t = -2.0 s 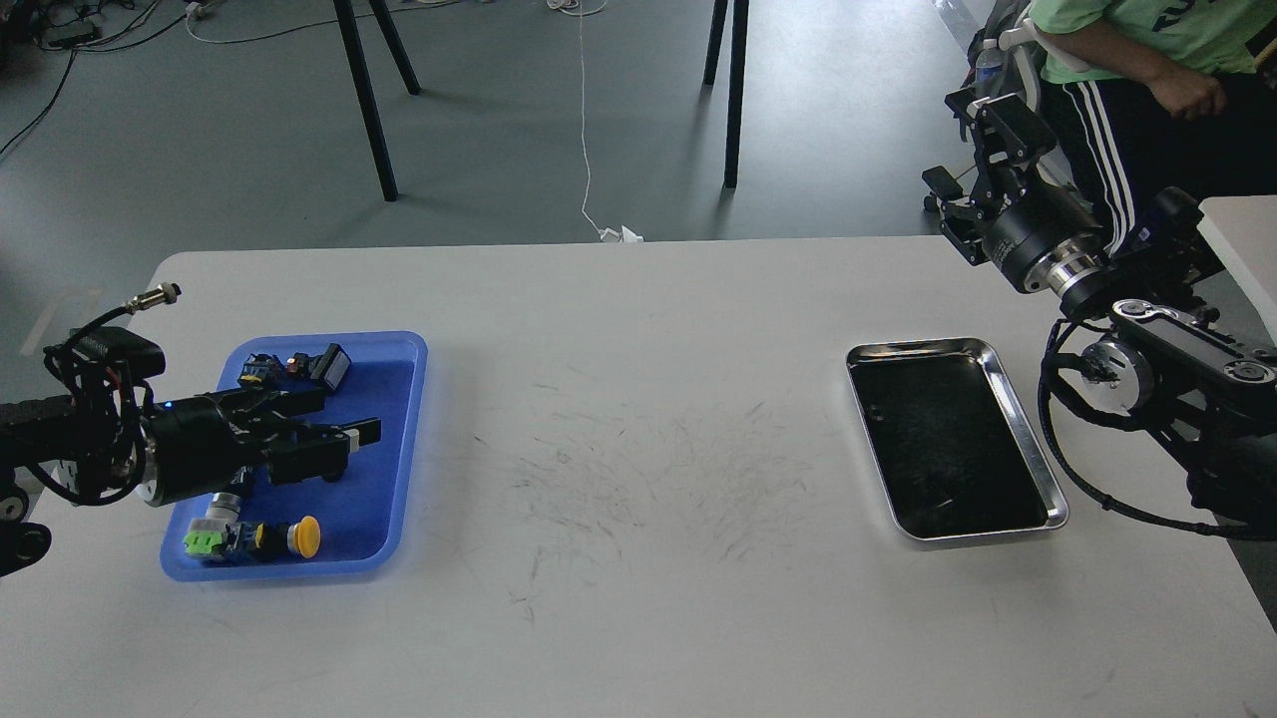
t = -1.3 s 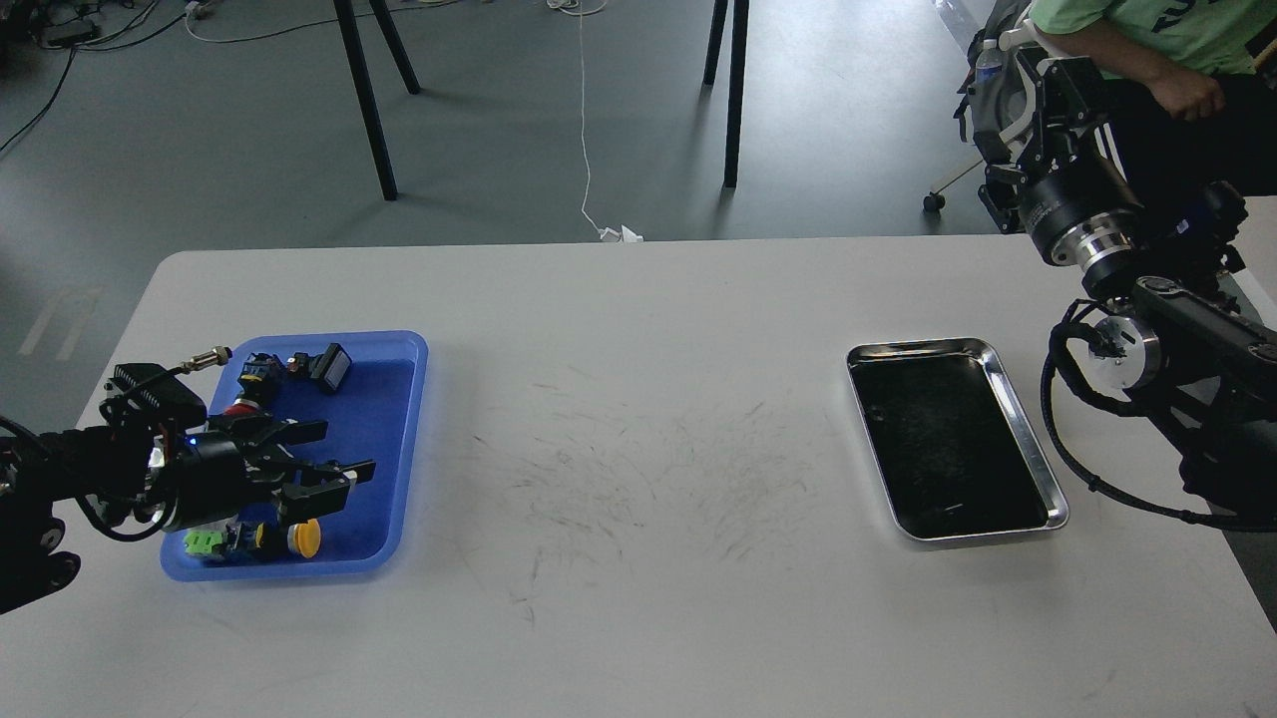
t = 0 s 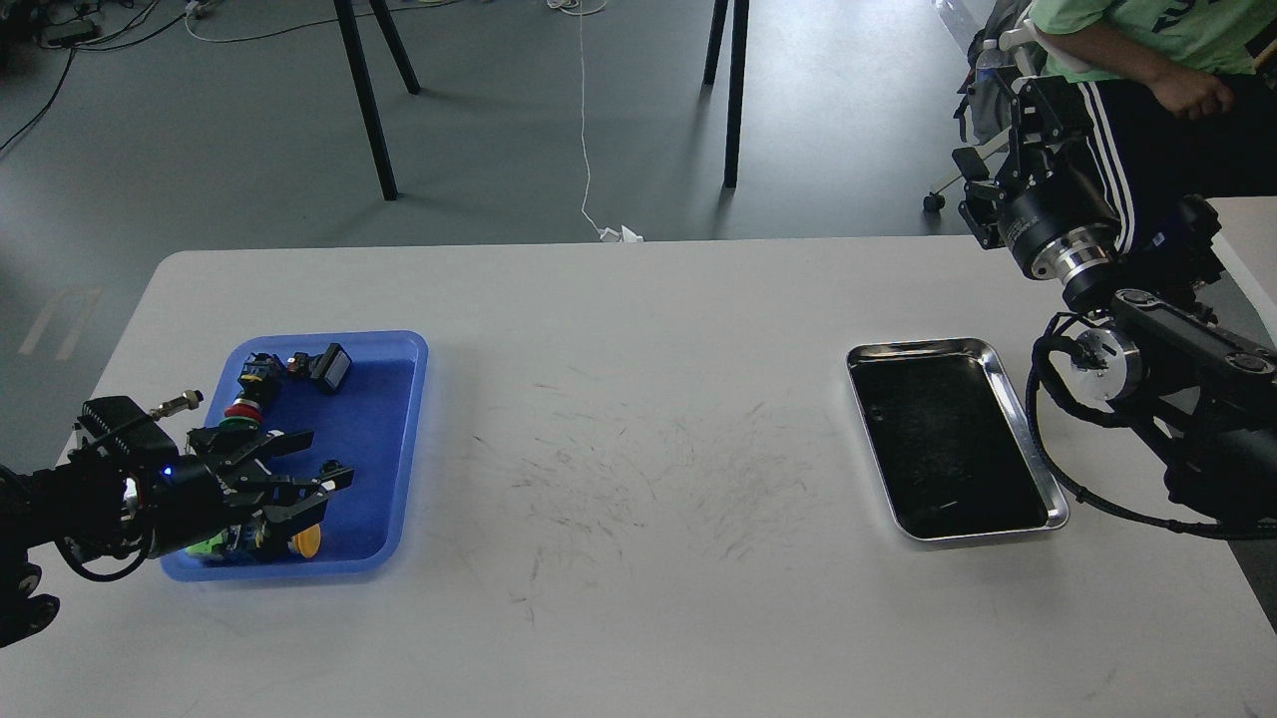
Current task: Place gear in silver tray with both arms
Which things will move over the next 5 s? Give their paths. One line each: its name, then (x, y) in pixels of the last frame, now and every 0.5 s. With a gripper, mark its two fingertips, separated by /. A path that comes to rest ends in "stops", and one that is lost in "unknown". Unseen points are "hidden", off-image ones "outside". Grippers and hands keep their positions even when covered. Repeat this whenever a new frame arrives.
small black gear: (333, 471) (333, 471) (333, 471) (333, 471) (333, 471) (334, 469) (344, 450) (372, 396) (401, 342) hidden hidden
robot's left gripper: (351, 473)/(315, 441) (353, 468)/(326, 444) (343, 479)/(314, 455) (352, 475)/(326, 454) (353, 474)/(331, 454) (351, 471)/(335, 458) (344, 461)/(332, 451) (327, 428)/(317, 422) (414, 332)/(404, 326) (649, 407)/(641, 397) (787, 478)/(779, 466)
robot's right gripper: (1003, 73)/(964, 147) (1000, 79)/(962, 152) (997, 80)/(959, 153) (998, 80)/(960, 154) (997, 86)/(960, 159) (998, 92)/(961, 164) (997, 94)/(960, 166) (995, 98)/(960, 169) (993, 82)/(958, 155) (988, 56)/(958, 131) (997, 56)/(967, 131)

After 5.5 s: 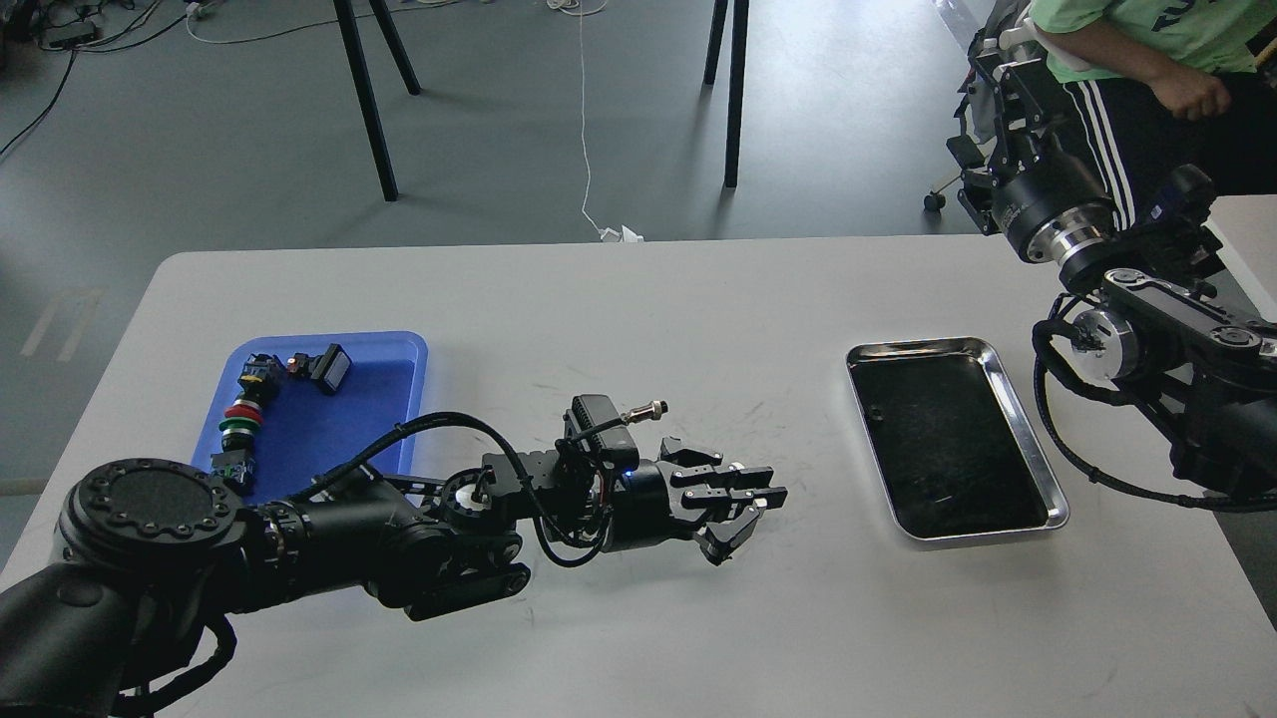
robot's left gripper: (785, 497)/(771, 479) (781, 510)/(760, 481) (639, 248)/(600, 245) (416, 103)/(394, 157) (351, 88)/(347, 154) (343, 67)/(357, 141) (327, 98)/(341, 170) (314, 111)/(329, 182) (308, 126)/(323, 196) (294, 127)/(310, 197) (293, 131)/(309, 200)
robot's right gripper: (984, 63)/(957, 137) (985, 53)/(954, 128) (982, 42)/(948, 118) (926, 39)/(902, 116) (833, 61)/(841, 132) (757, 217)/(807, 243) (771, 411)/(814, 356) (751, 515)/(774, 443) (766, 541)/(785, 471) (744, 556)/(761, 493) (747, 554)/(760, 499)

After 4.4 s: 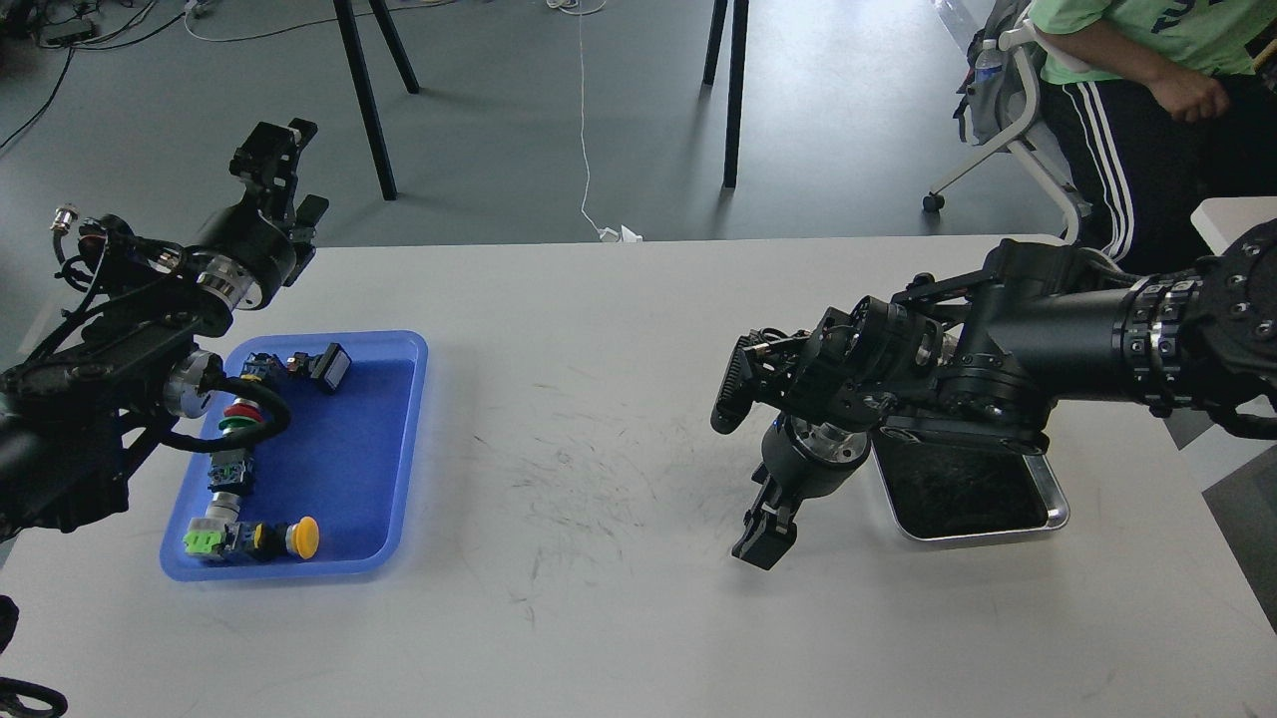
small black gear: (754, 519) (754, 519) (754, 519) (754, 519) hidden hidden hidden hidden hidden hidden (980, 465)
robot's left gripper: (301, 126)/(317, 197) (293, 129)/(308, 199) (292, 134)/(308, 203) (292, 135)/(308, 204) (288, 145)/(304, 214) (281, 156)/(296, 225) (281, 159)/(295, 227) (284, 157)/(299, 225) (281, 153)/(296, 222) (282, 154)/(297, 223) (257, 150)/(276, 220)
robot's right gripper: (747, 555)/(765, 489) (745, 554)/(758, 500) (752, 547)/(761, 504) (752, 538)/(759, 506) (755, 536)/(759, 512) (760, 518)/(761, 514) (799, 415)/(799, 414) (969, 376)/(970, 374) (984, 454)/(987, 448) (980, 470)/(999, 428) (861, 318)/(906, 277)

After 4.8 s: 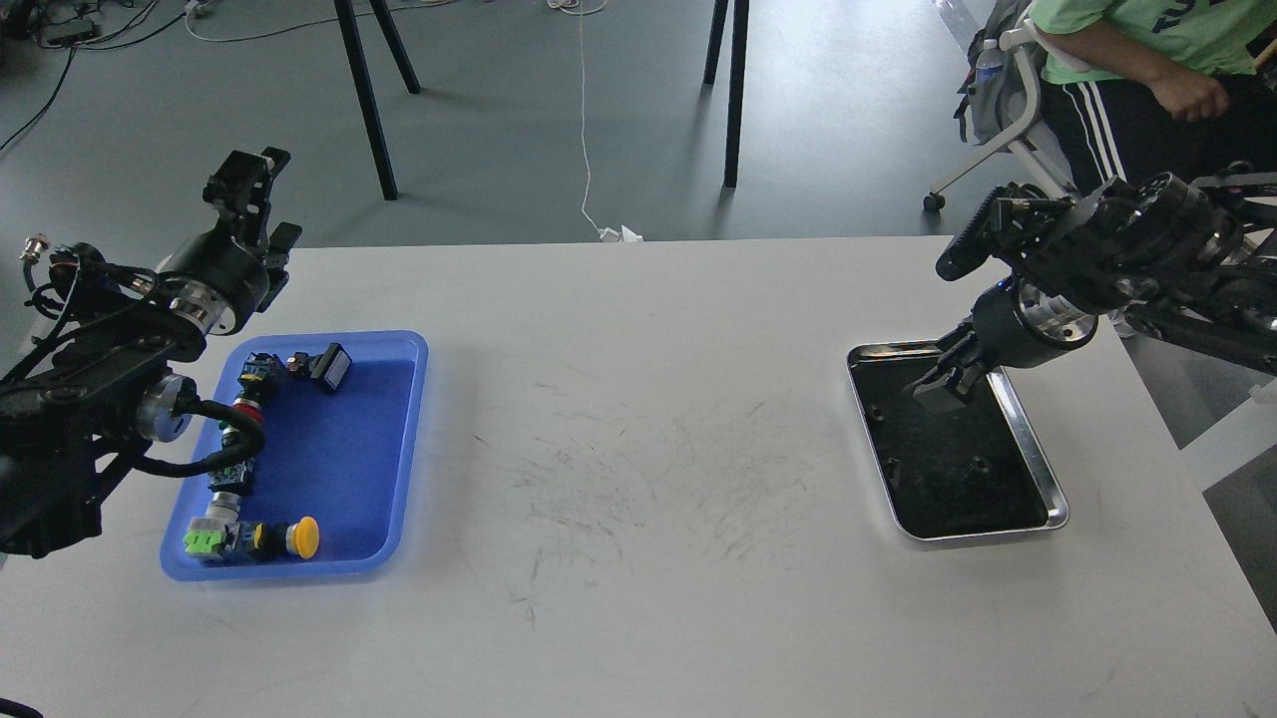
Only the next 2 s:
robot's left gripper: (272, 154)/(289, 223) (237, 134)/(270, 205) (209, 107)/(266, 180) (153, 85)/(217, 160) (214, 10)/(273, 99)
robot's right gripper: (915, 400)/(949, 349) (783, 204)/(836, 186) (768, 92)/(816, 110) outside/(856, 39) outside/(889, 50)

